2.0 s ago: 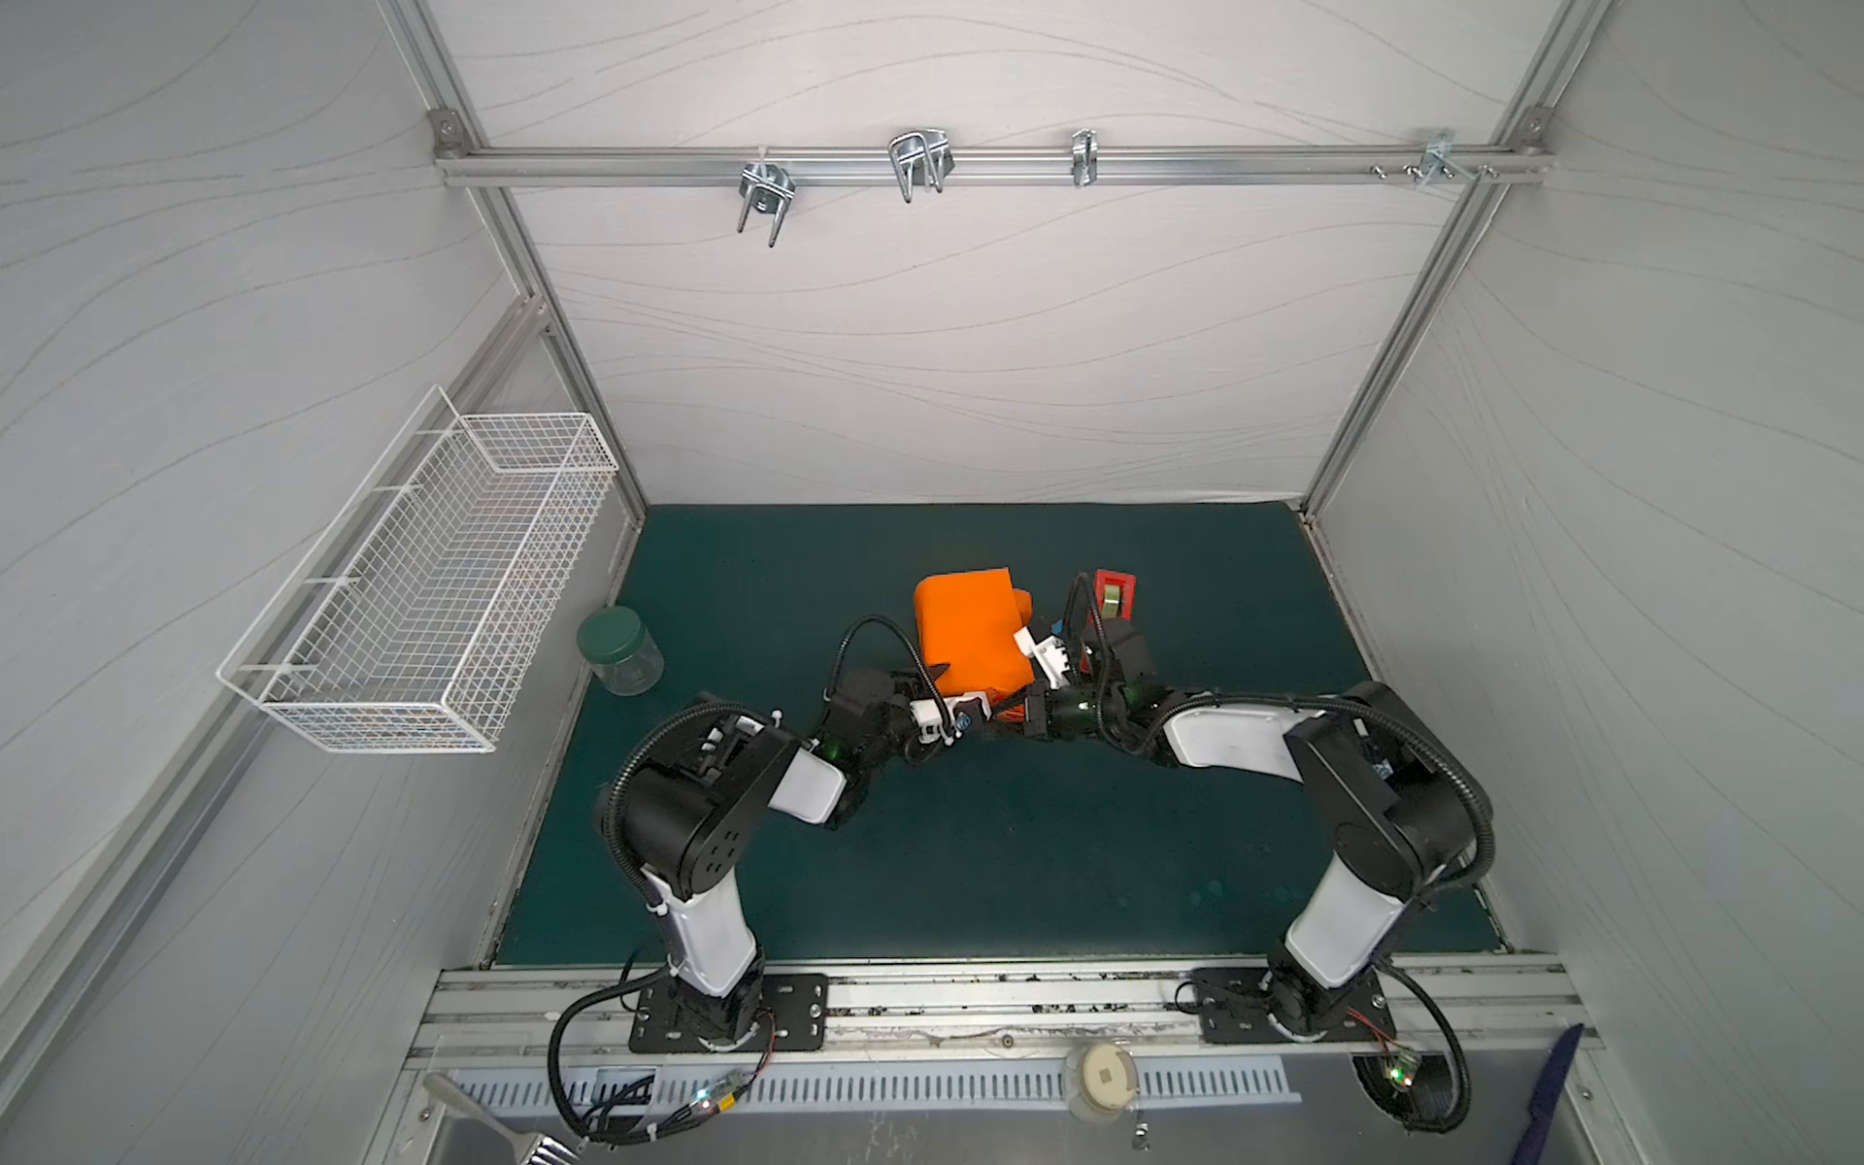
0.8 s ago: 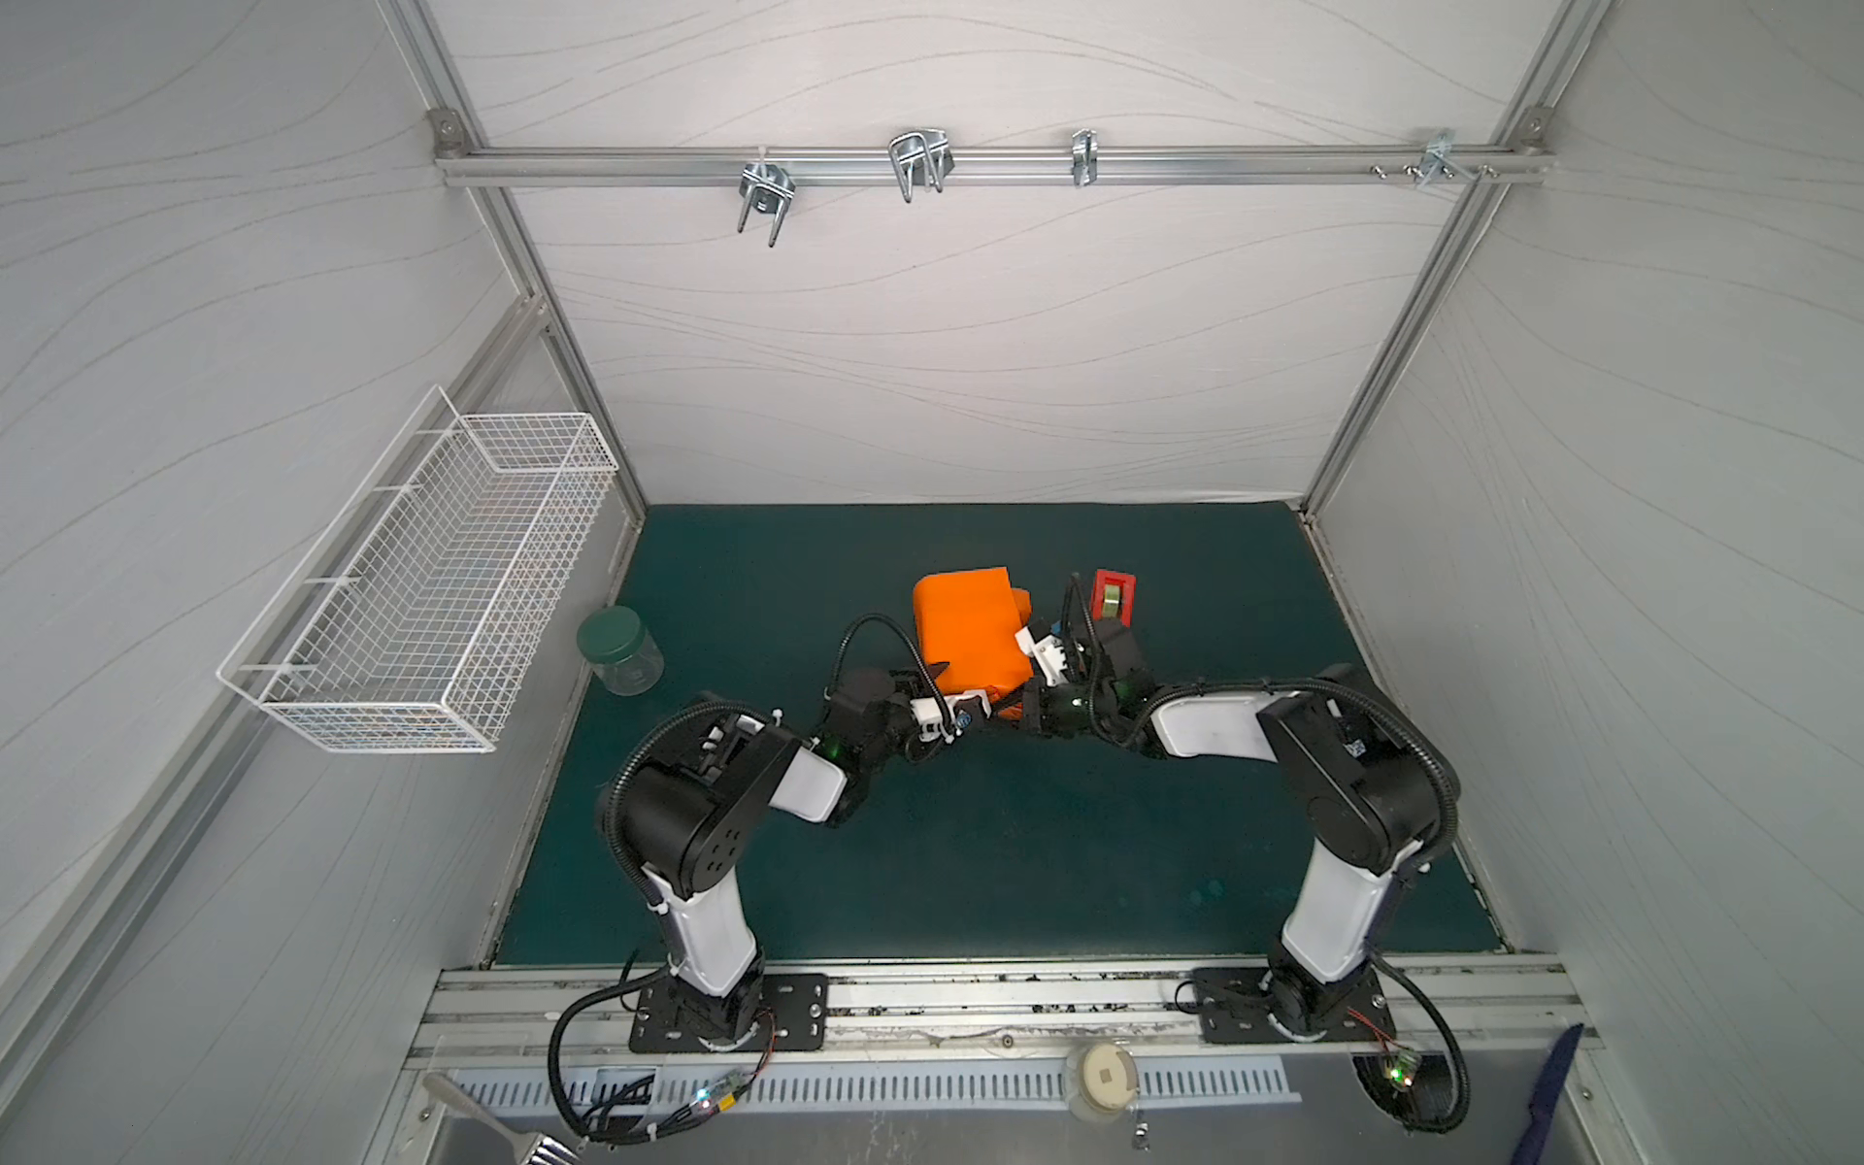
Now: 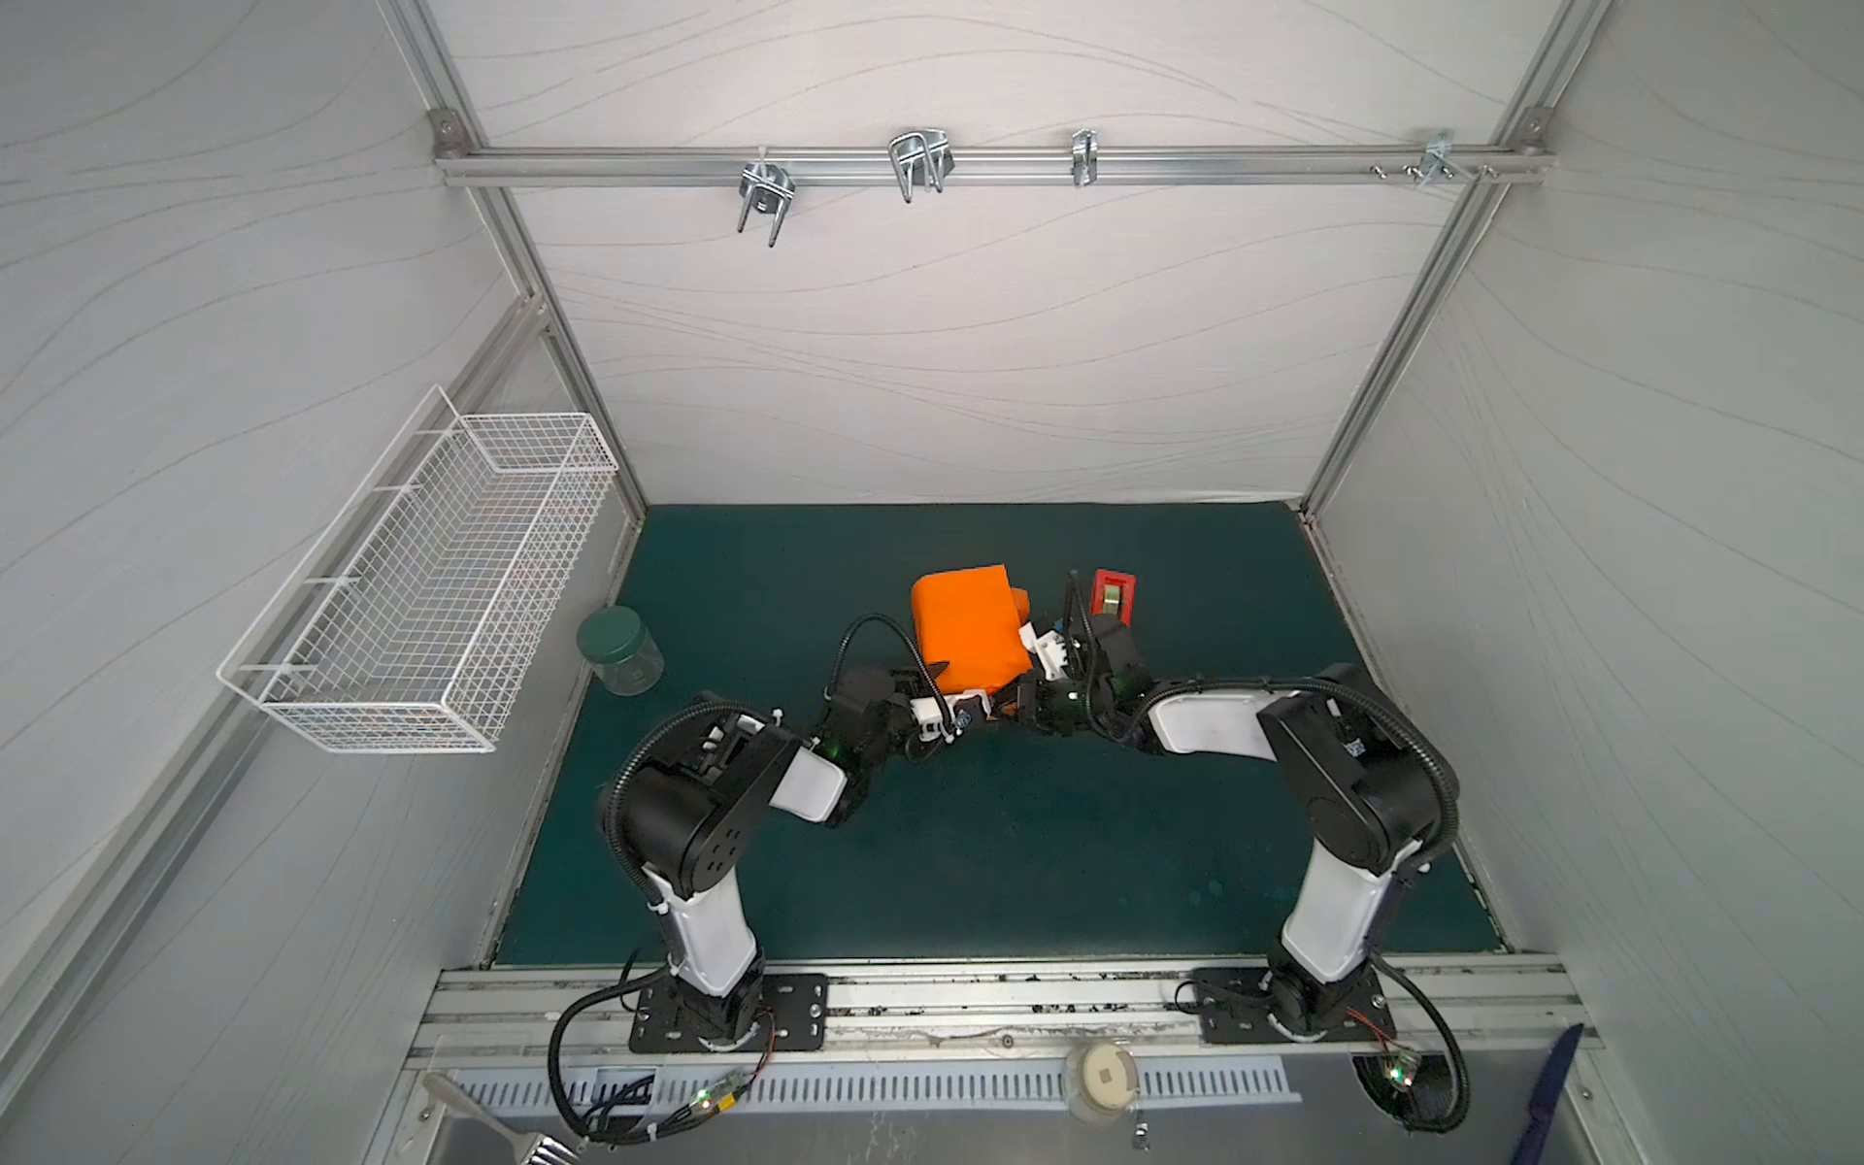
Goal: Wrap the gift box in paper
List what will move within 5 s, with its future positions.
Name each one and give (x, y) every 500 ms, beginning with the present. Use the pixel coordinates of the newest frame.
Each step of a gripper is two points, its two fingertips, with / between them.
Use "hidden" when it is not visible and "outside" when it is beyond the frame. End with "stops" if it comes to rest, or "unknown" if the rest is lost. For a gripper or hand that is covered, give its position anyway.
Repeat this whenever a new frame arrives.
robot's right gripper: (979, 702)/(987, 705) (980, 703)/(994, 709) (983, 704)/(1000, 713) (987, 706)/(1010, 719) (990, 723)/(997, 726) (977, 701)/(979, 702) (975, 697)/(978, 698) (971, 687)/(973, 687) (971, 681)/(973, 682) (971, 674)/(972, 674) (987, 642)/(991, 644)

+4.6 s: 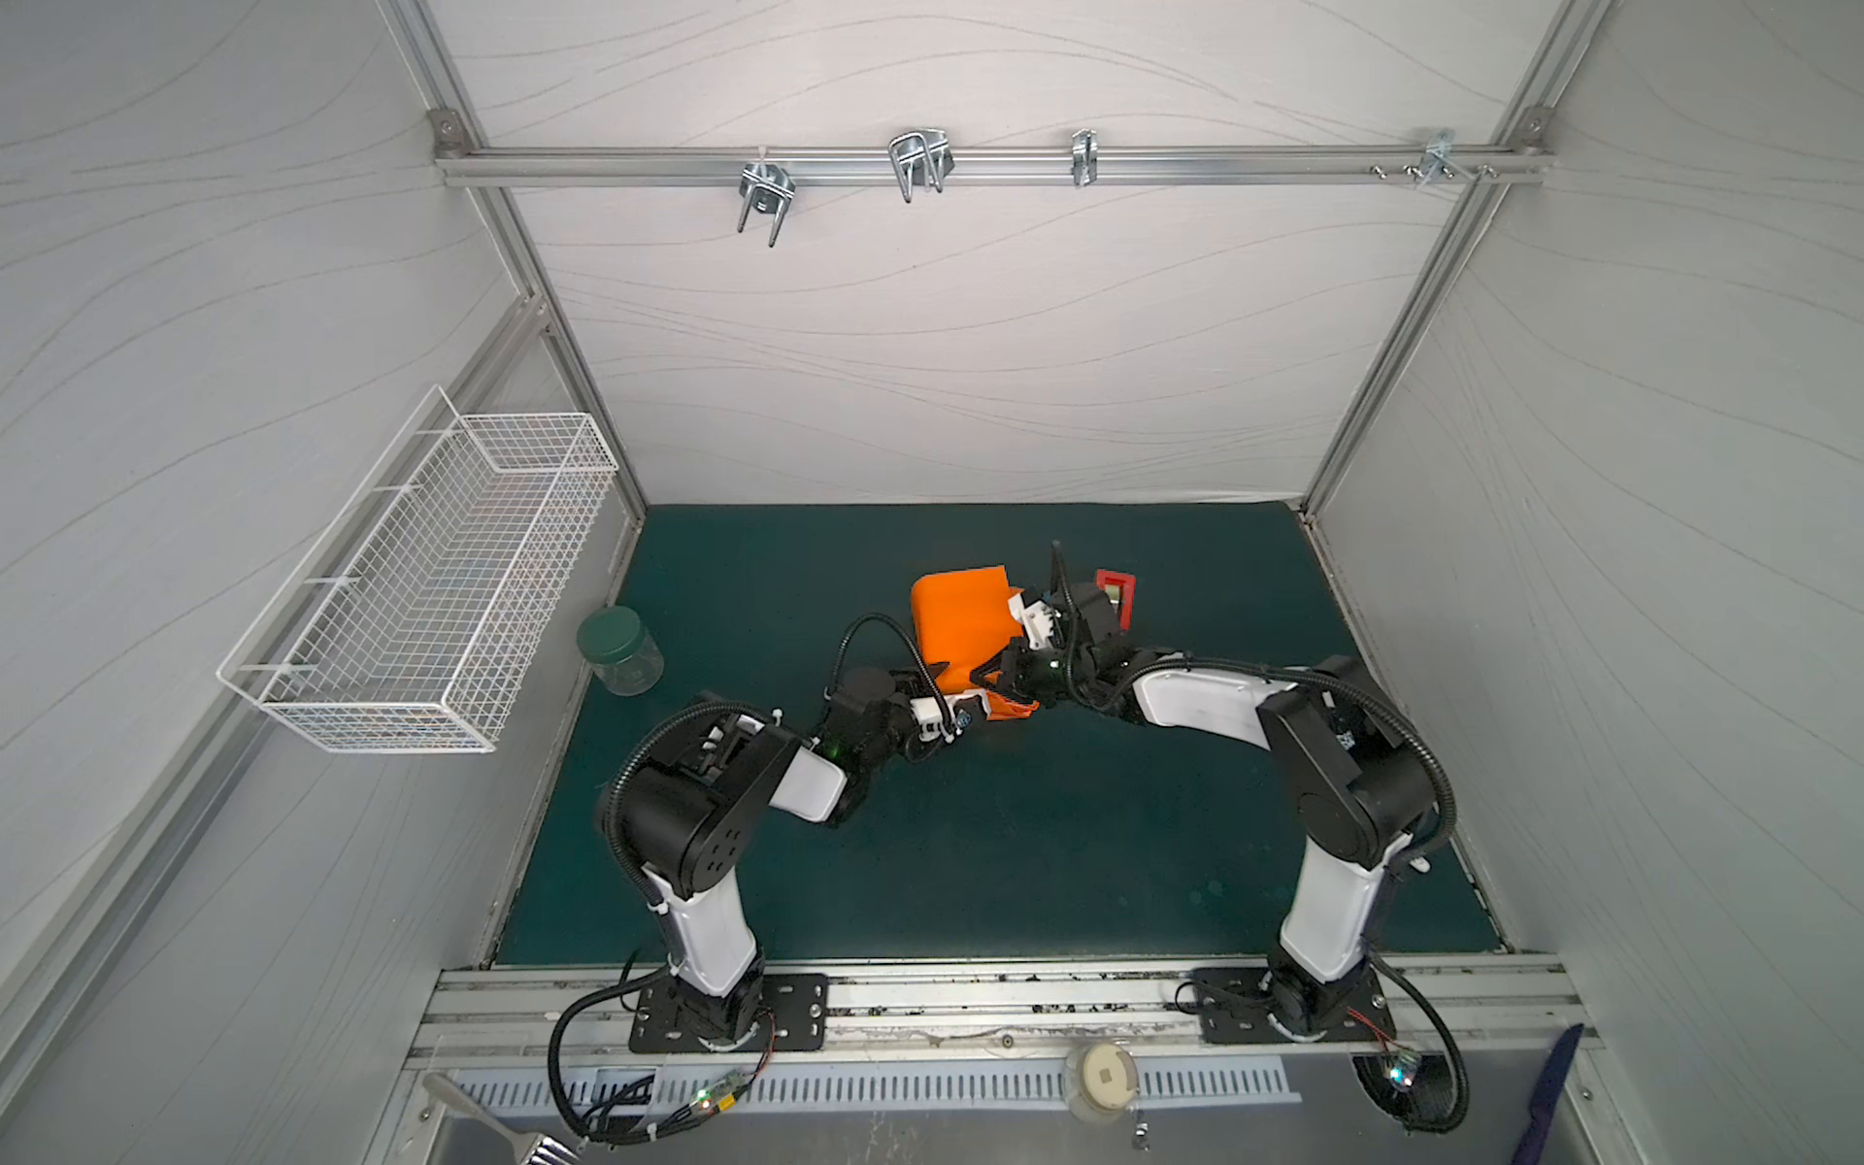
gift box in orange wrapping paper: (976, 644) (976, 644) (976, 644) (976, 658) (978, 685) (981, 716) (985, 711) (987, 689) (985, 683) (984, 695) (984, 704)
robot's left gripper: (942, 663)/(956, 705) (940, 662)/(956, 709) (916, 635)/(957, 690) (880, 623)/(930, 609) (929, 710)/(963, 689) (894, 726)/(934, 694) (929, 715)/(965, 682) (933, 673)/(968, 640) (929, 655)/(964, 628) (931, 679)/(963, 663) (929, 699)/(960, 689)
robot's right gripper: (970, 671)/(971, 672) (997, 631)/(1005, 635) (1030, 646)/(1067, 655) (994, 628)/(1034, 643) (989, 680)/(1014, 690) (1003, 674)/(1042, 688) (987, 673)/(1023, 689) (990, 637)/(1021, 656) (997, 628)/(1024, 636) (1003, 666)/(1026, 670) (1004, 688)/(1038, 688)

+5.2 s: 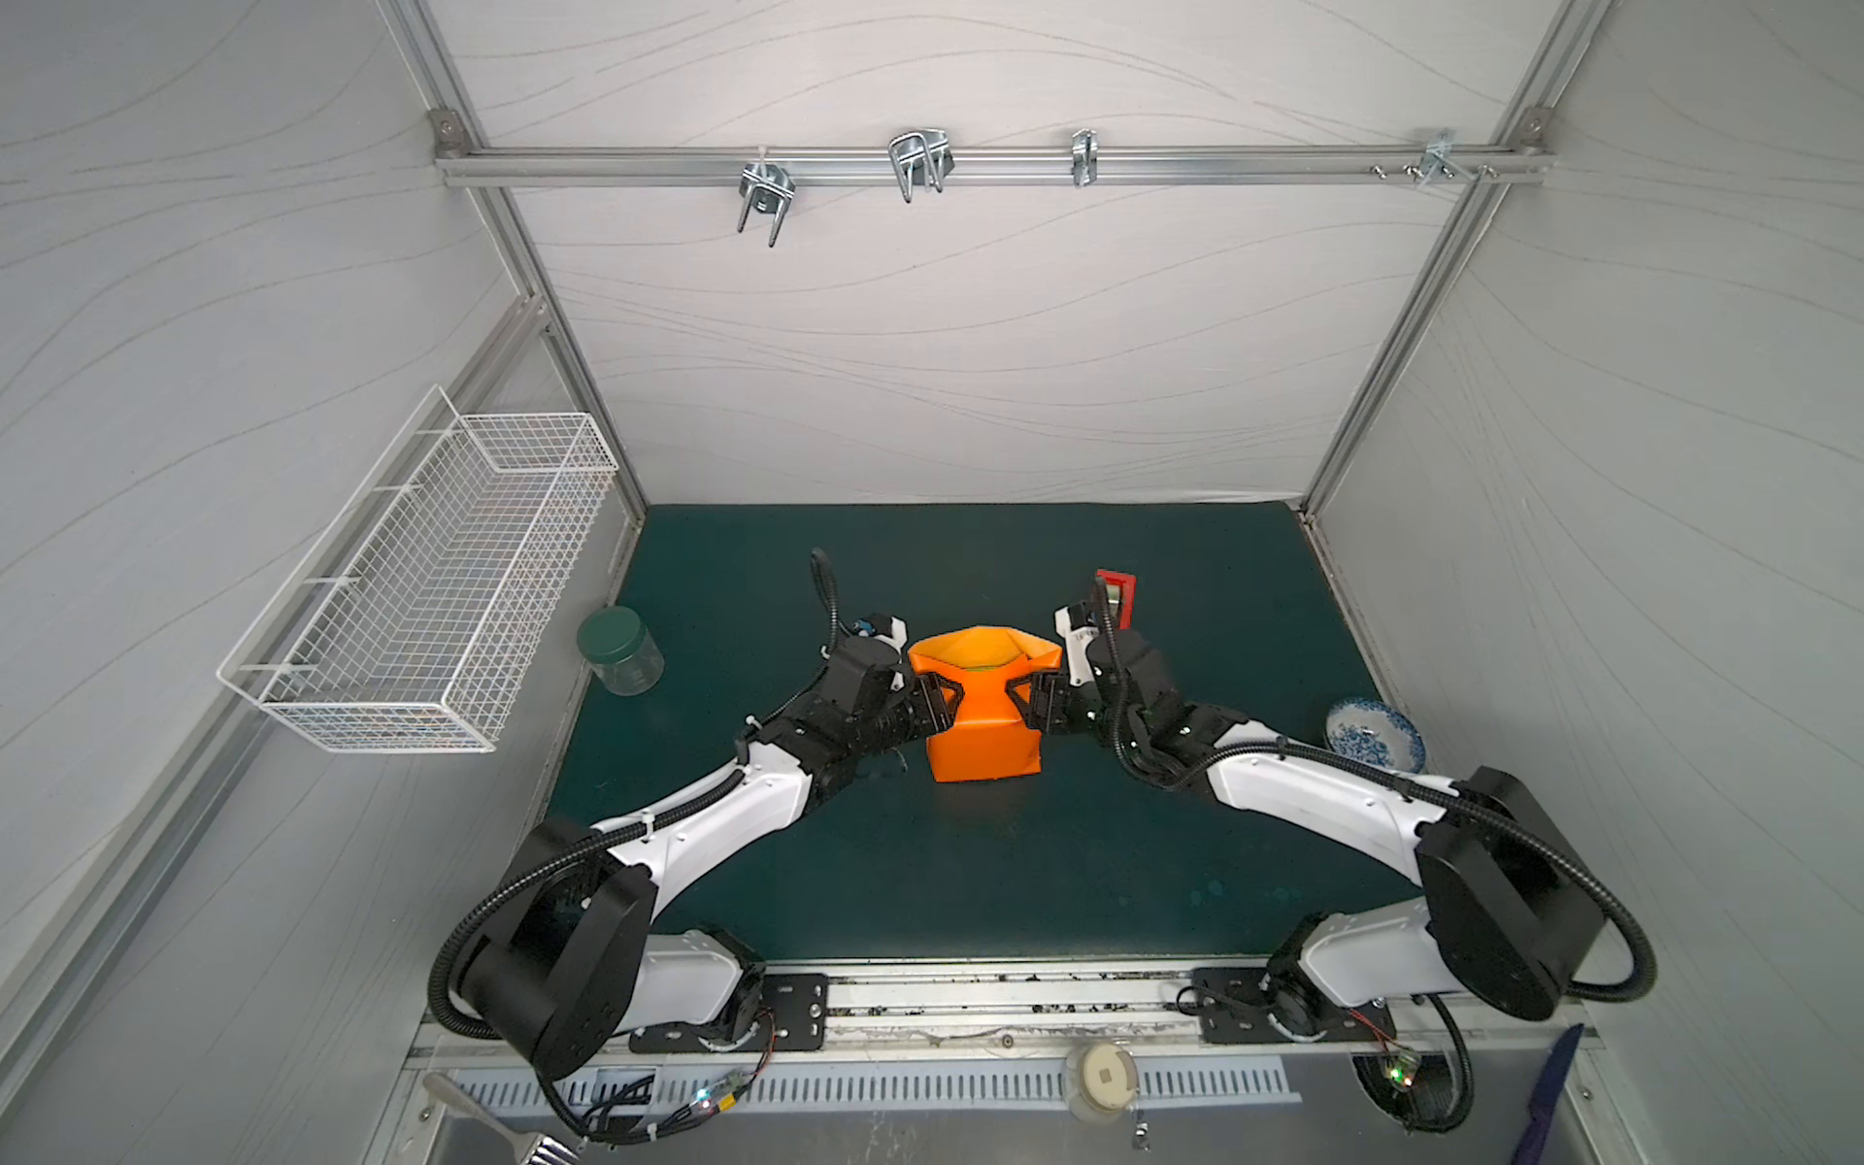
robot's right gripper: (1006, 681)/(1042, 680) (1012, 680)/(1039, 678) (1013, 678)/(1043, 675) (1027, 672)/(1050, 669) (1028, 670)/(1048, 667) (1030, 665)/(1046, 661) (1024, 666)/(1050, 661) (1045, 664)/(1064, 663) (1036, 668)/(1042, 667) (1017, 665)/(1021, 665) (1010, 664)/(1013, 664)

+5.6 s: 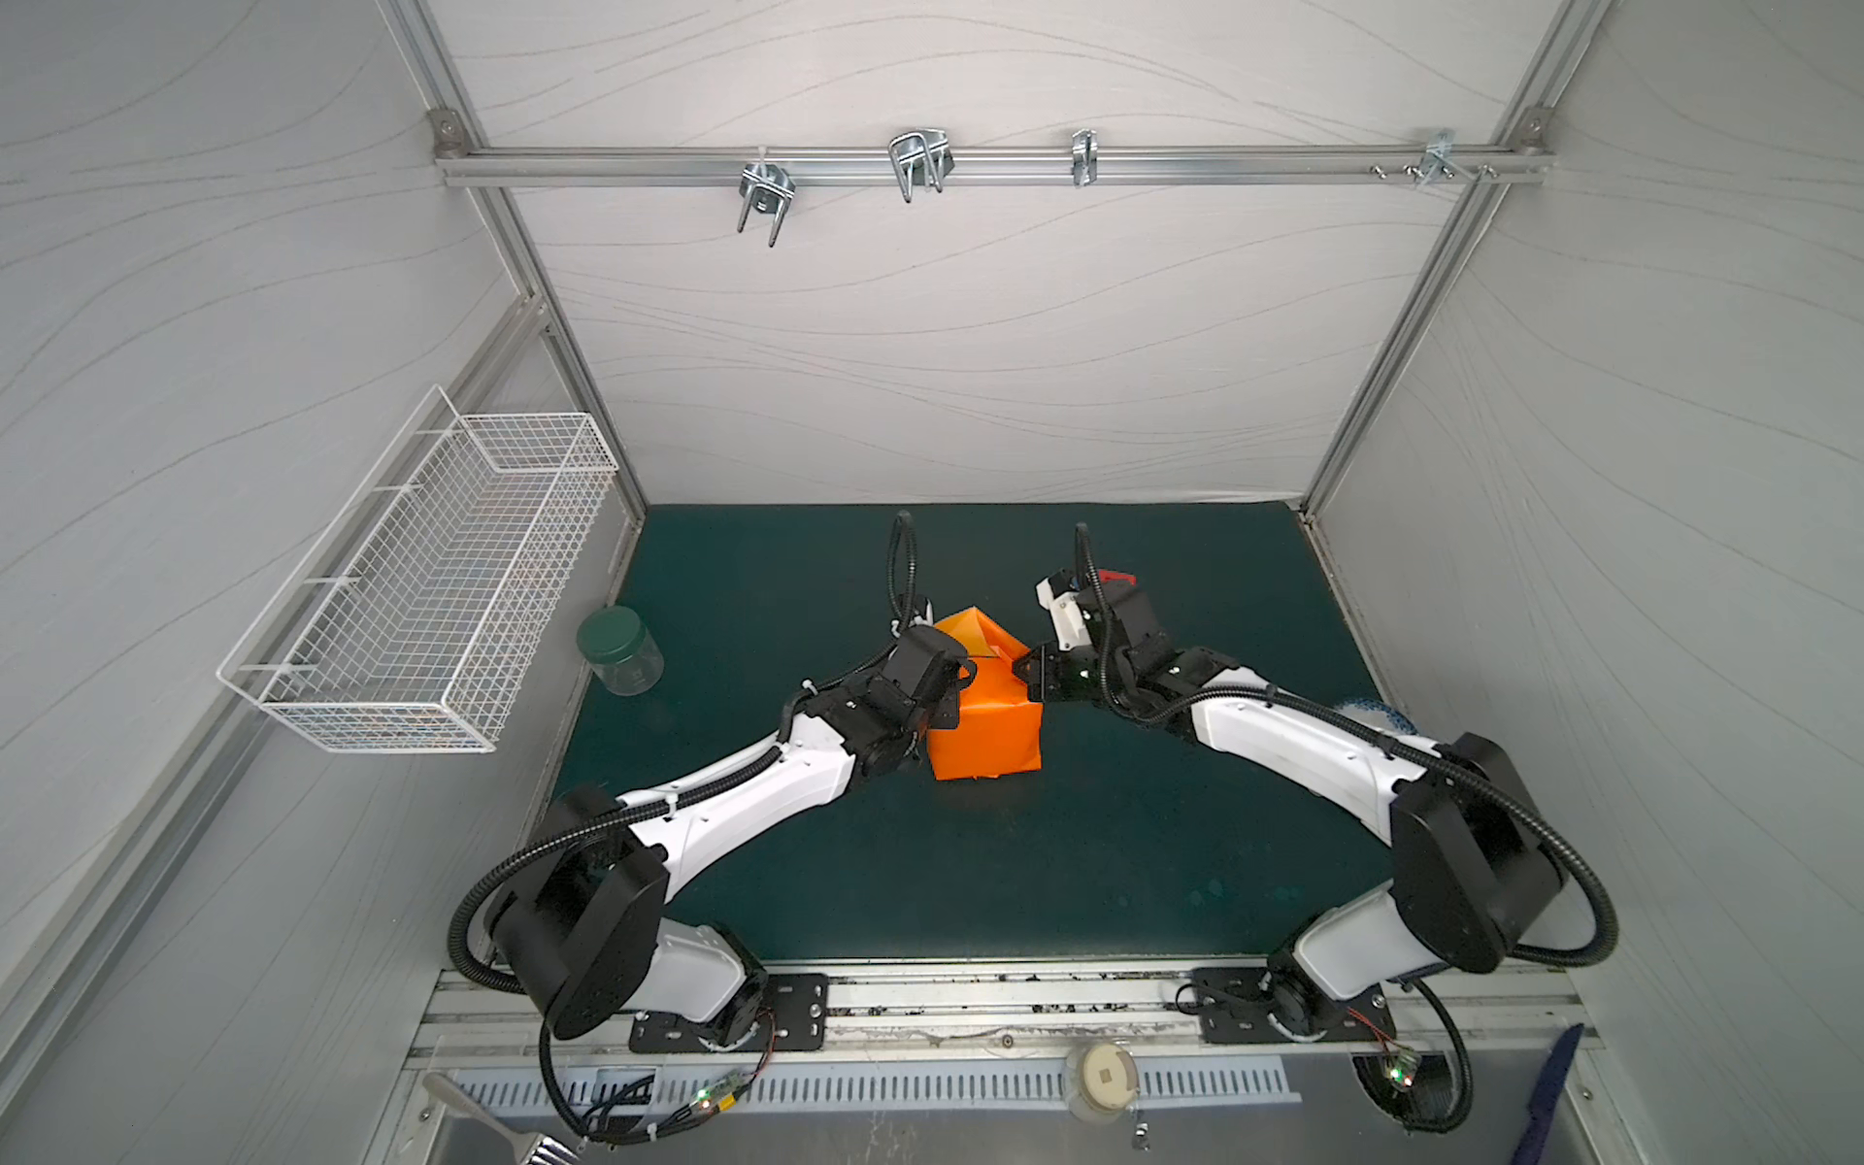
robot's right gripper: (1013, 661)/(1013, 661) (1024, 656)/(1024, 656) (1032, 653)/(1032, 653) (1020, 655)/(1030, 654) (1023, 653)/(1036, 649) (1028, 633)/(1028, 633) (1018, 636)/(1031, 632) (1022, 627)/(1029, 626) (1016, 631)/(1046, 625) (1047, 628)/(1051, 628) (1023, 640)/(1025, 640)

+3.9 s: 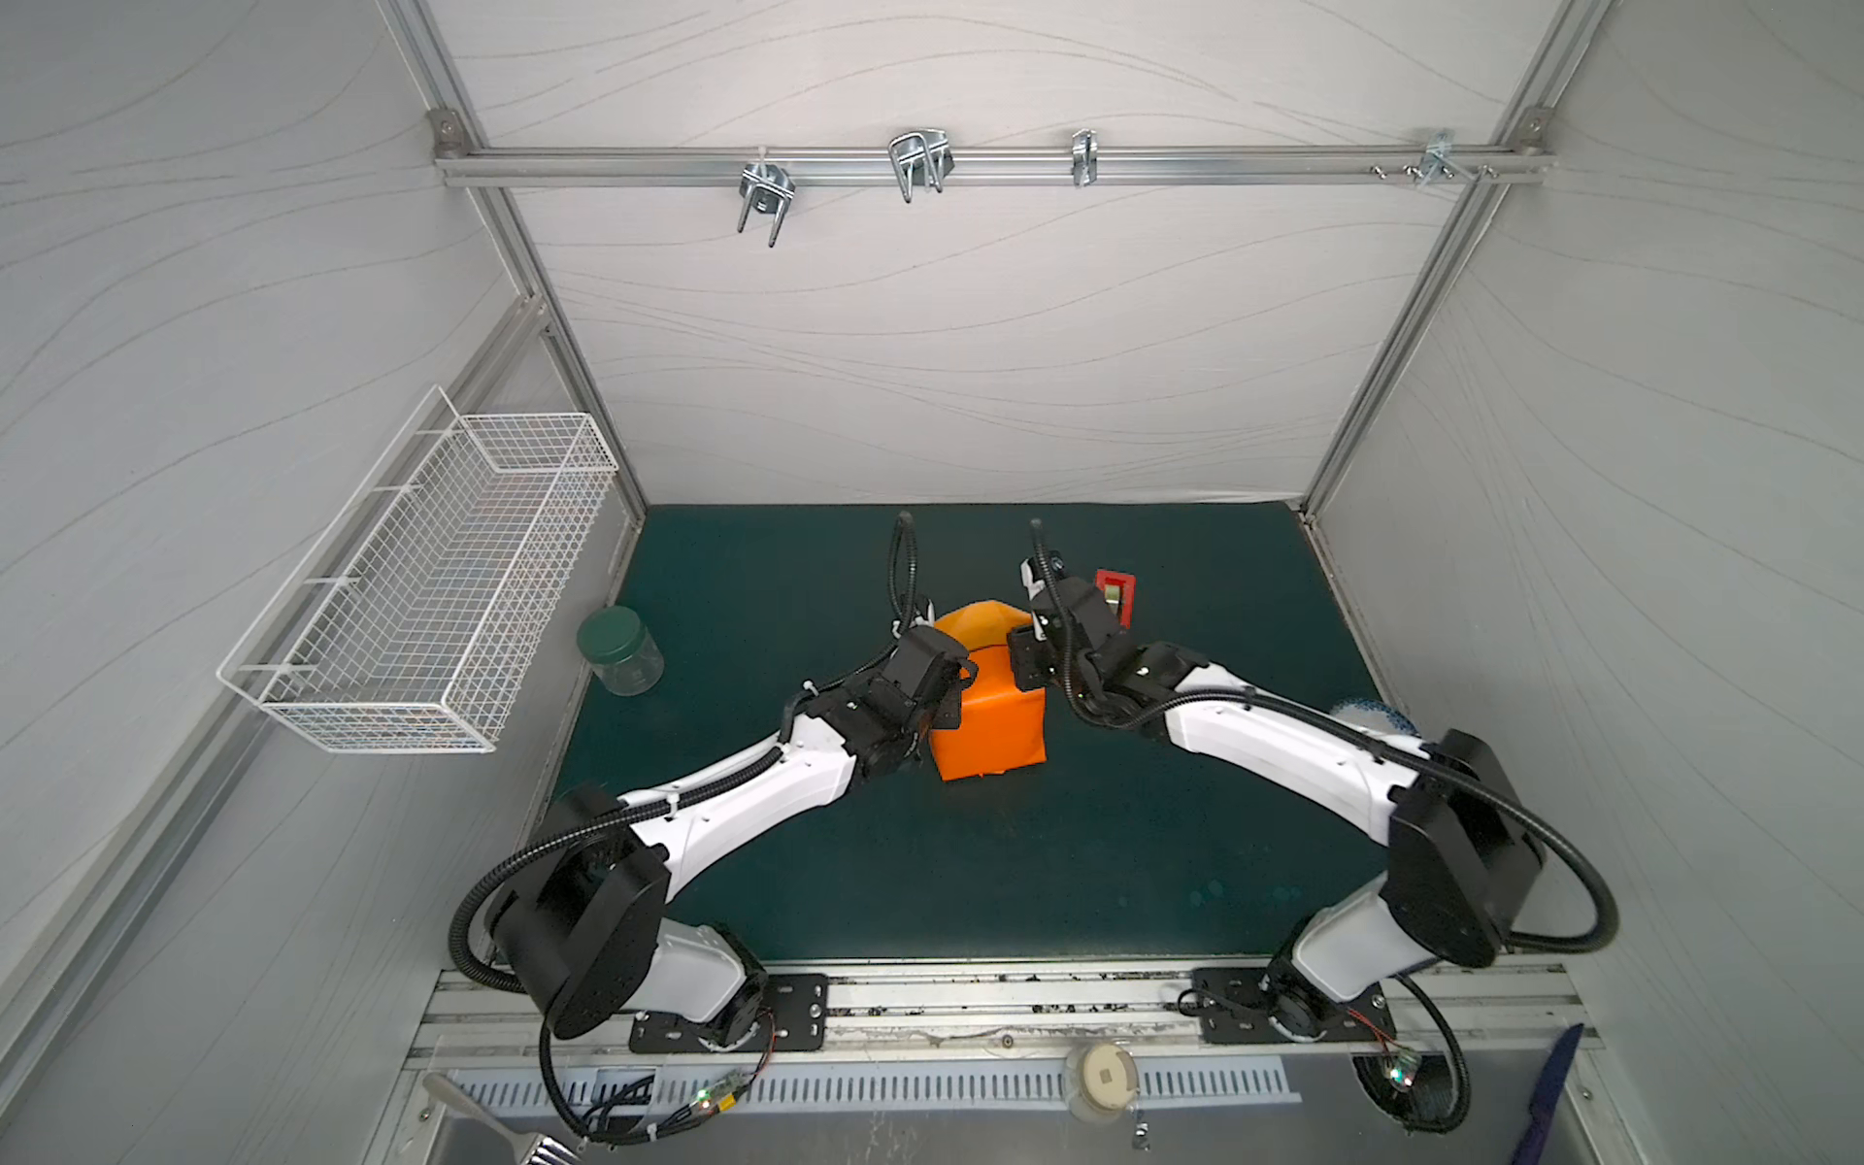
robot's left gripper: (932, 674)/(932, 674) (932, 674)/(932, 674) (932, 674)/(932, 674) (932, 674)/(932, 674) (931, 674)/(934, 674) (917, 679)/(982, 677) (931, 682)/(998, 674) (935, 674)/(996, 664) (935, 675)/(995, 664) (937, 676)/(997, 665) (917, 663)/(982, 655)
robot's right gripper: (1010, 631)/(1037, 625) (1051, 627)/(1058, 627) (1029, 637)/(1030, 637) (1011, 650)/(1012, 649) (1005, 658)/(1007, 657) (1010, 668)/(1011, 668) (1014, 672)/(1014, 672) (1012, 672)/(1016, 672) (1027, 650)/(1048, 648) (1010, 661)/(1030, 659) (1013, 660)/(1027, 659)

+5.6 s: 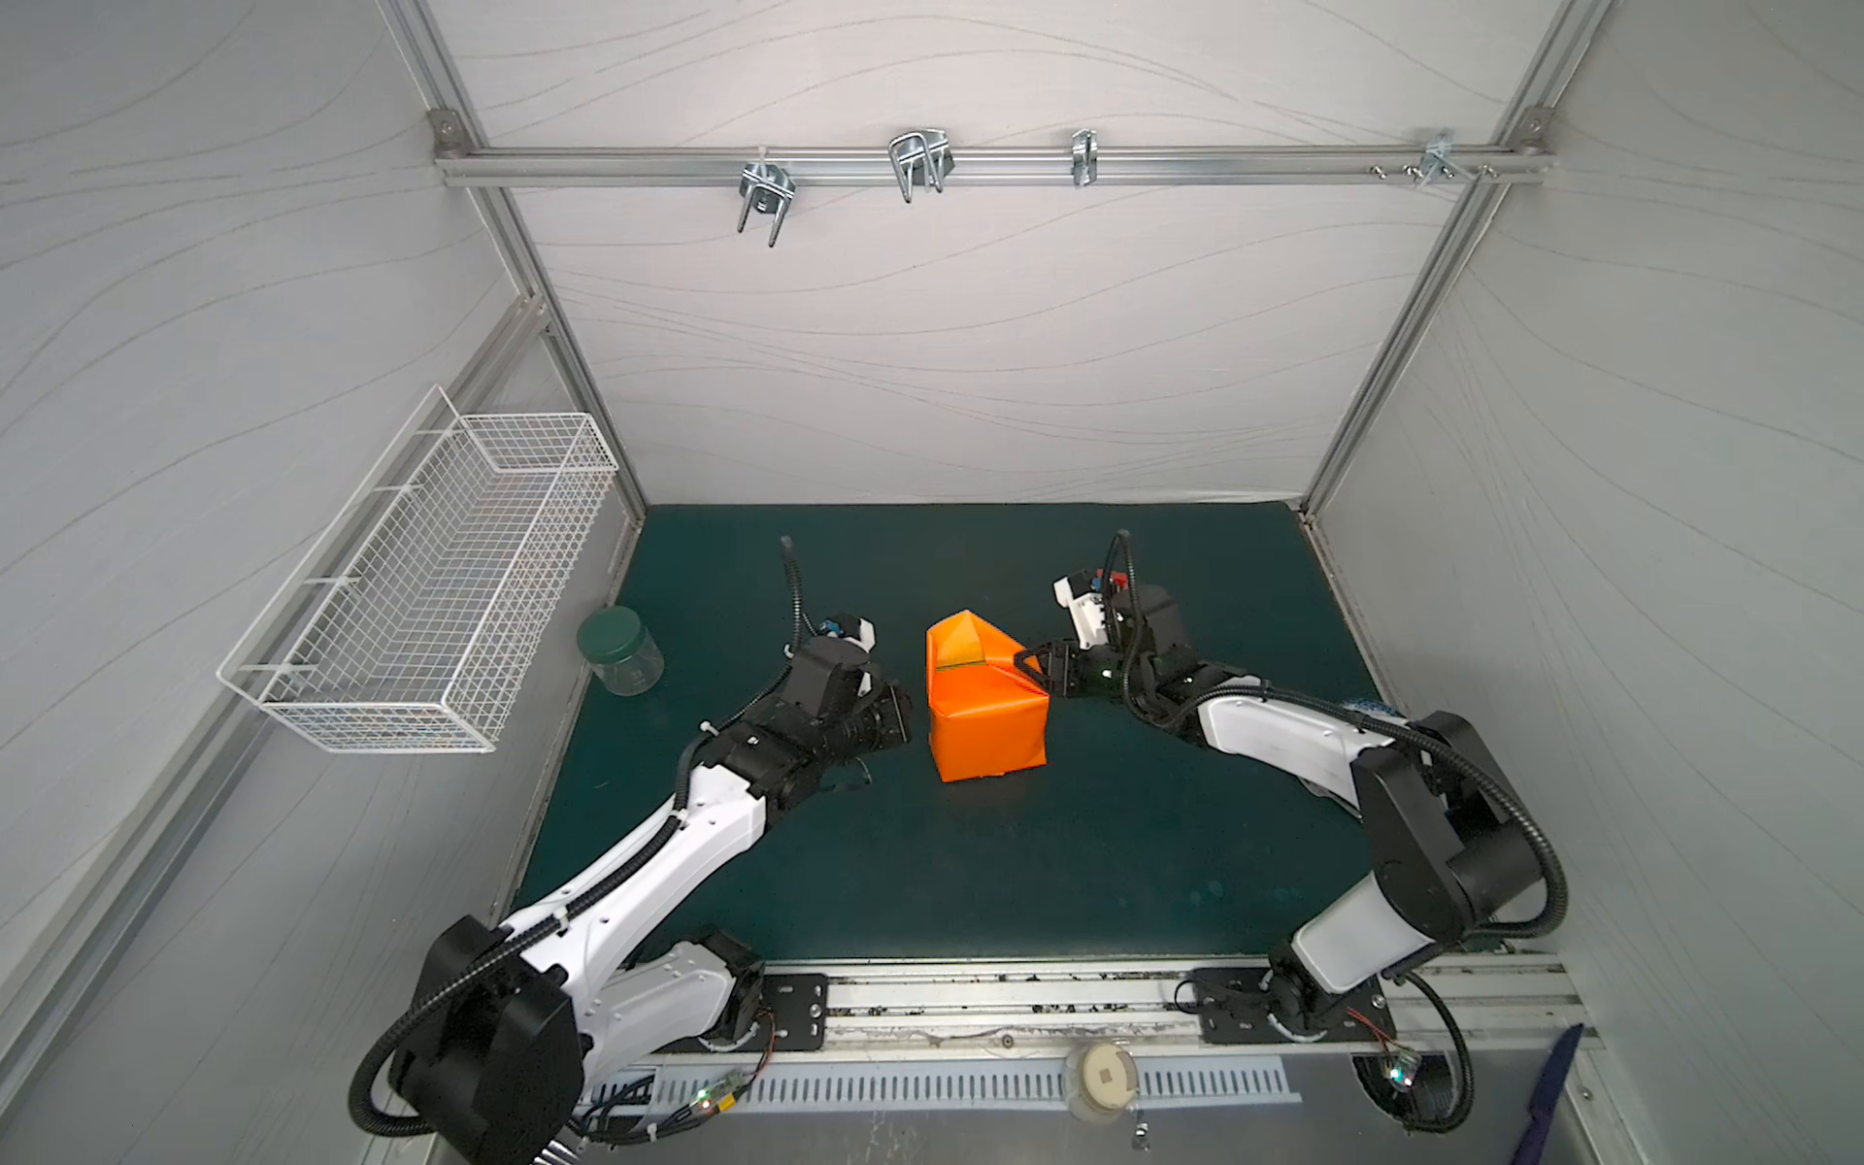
robot's left gripper: (902, 699)/(907, 698) (925, 677)/(925, 677) (932, 674)/(932, 674) (913, 671)/(931, 671) (923, 667)/(925, 667) (935, 671)/(937, 671) (943, 670)/(952, 671) (951, 661)/(966, 663) stops

